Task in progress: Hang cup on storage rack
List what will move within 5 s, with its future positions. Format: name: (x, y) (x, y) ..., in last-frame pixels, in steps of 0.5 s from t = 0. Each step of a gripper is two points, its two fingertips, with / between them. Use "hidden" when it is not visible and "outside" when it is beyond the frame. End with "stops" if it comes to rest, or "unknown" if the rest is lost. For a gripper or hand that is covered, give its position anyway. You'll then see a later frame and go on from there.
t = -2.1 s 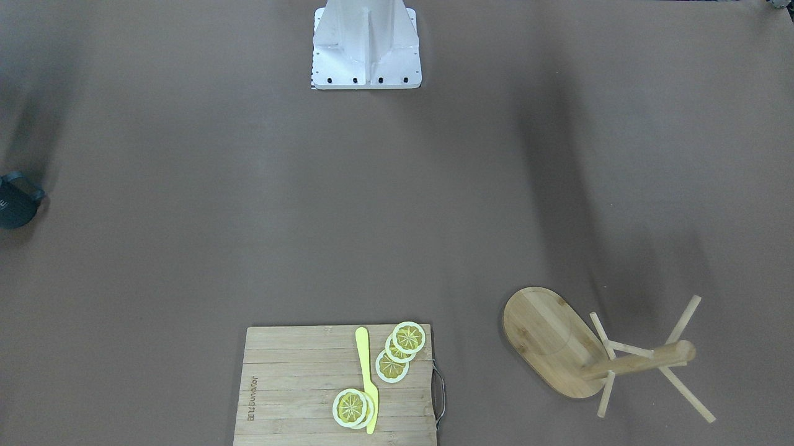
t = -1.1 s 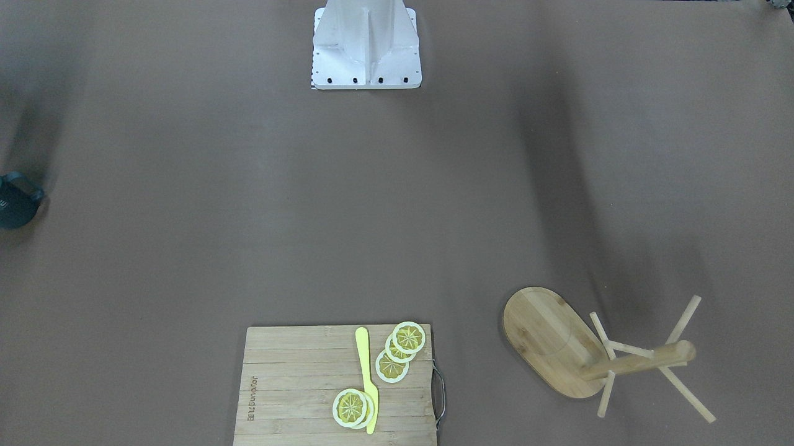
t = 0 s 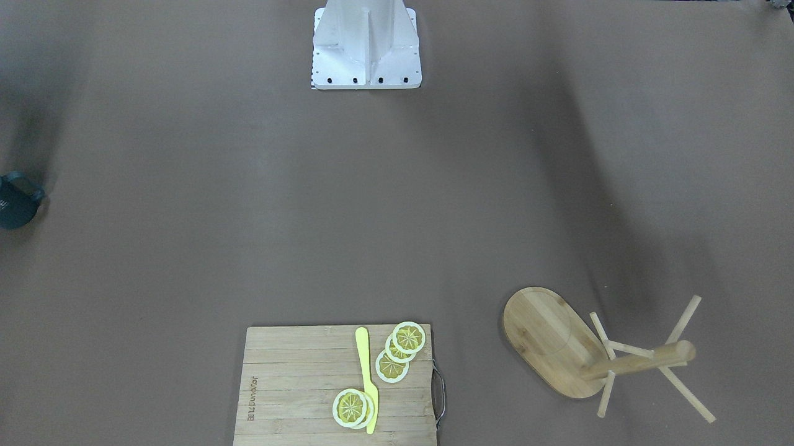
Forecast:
blue mug: (9, 202) (9, 202) (9, 202) (9, 202) (21, 204) (40, 207) (59, 211) (148, 203) (260, 185) (321, 173) (339, 173)
robot's right gripper: outside outside outside outside outside outside outside (113, 207)/(111, 207) (256, 179)/(254, 179) (329, 168)/(327, 168) (342, 168)/(341, 168)

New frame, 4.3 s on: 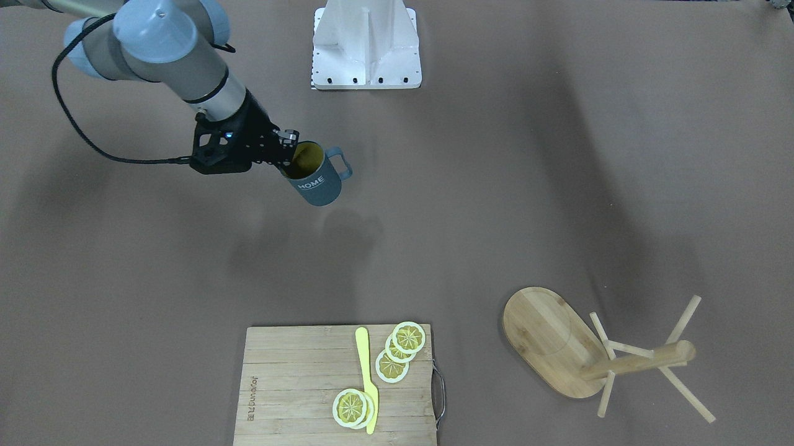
blue mug: (314, 173) (332, 173) (350, 172) (360, 174) (361, 177) stops
robot's left gripper: outside outside outside outside/(785, 110) (773, 162)/(733, 132) (676, 187)/(637, 151) (560, 187)/(527, 146) (462, 173)/(436, 133) (424, 165)/(403, 130) (406, 163)/(384, 132) (401, 169)/(378, 139)
robot's right gripper: (310, 169)/(308, 169) (341, 169)/(339, 169) (339, 170)/(337, 170) (338, 178)/(336, 178) (352, 174)/(331, 180) (346, 169)/(301, 181) (265, 189)/(216, 199) (192, 209)/(140, 219) (139, 229)/(86, 239) (86, 235)/(31, 248) (71, 235)/(15, 249)

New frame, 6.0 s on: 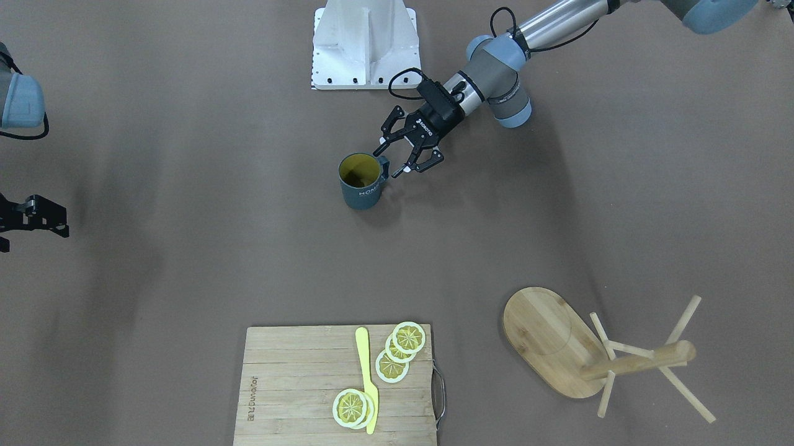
blue mug: (362, 181) (359, 179) (356, 177) (358, 181) (406, 219) (453, 251) (492, 274) (526, 297) (552, 315) (568, 329) (583, 341)
robot's left gripper: (391, 175)/(375, 155) (381, 170)/(372, 159) (374, 163)/(368, 156) (383, 172)/(376, 164) (423, 202)/(417, 194) (479, 230)/(476, 225) (520, 249)/(523, 248) (555, 272)/(563, 273) (567, 293)/(578, 295) (589, 305)/(601, 308) (597, 311)/(610, 314)

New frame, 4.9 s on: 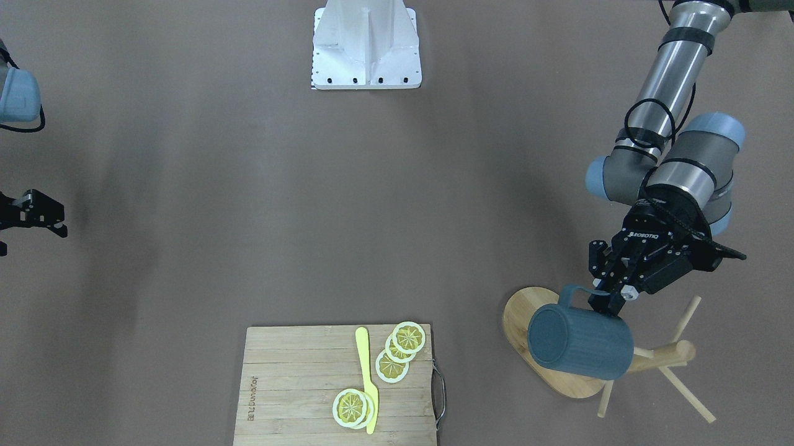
blue mug: (581, 339) (591, 344) (601, 348) stops
robot's left gripper: (595, 309)/(608, 312) (610, 317)/(624, 321) (618, 319)/(632, 323) (620, 320)/(633, 324) (617, 318)/(643, 326) (613, 296)/(672, 312) (633, 248)/(682, 248) (654, 232)/(672, 208) (734, 245)/(714, 212) outside outside
robot's right gripper: (64, 234)/(8, 251) (64, 233)/(8, 250) (64, 233)/(8, 250) (65, 231)/(9, 249) (66, 230)/(10, 248) (67, 230)/(10, 248) (67, 229)/(10, 247) (65, 230)/(8, 247) (38, 234)/outside (15, 238)/outside outside

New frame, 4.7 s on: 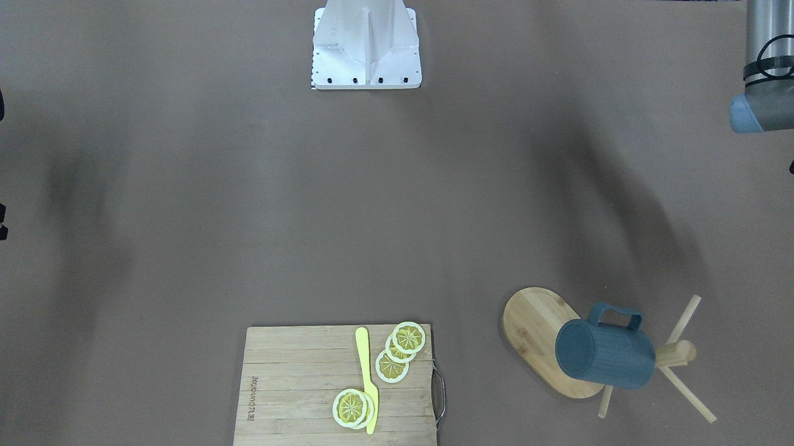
robot's left gripper: outside outside outside outside outside/(788, 168) outside/(776, 152) outside/(771, 140) stops
robot's right gripper: (4, 236)/outside outside outside outside outside outside stops

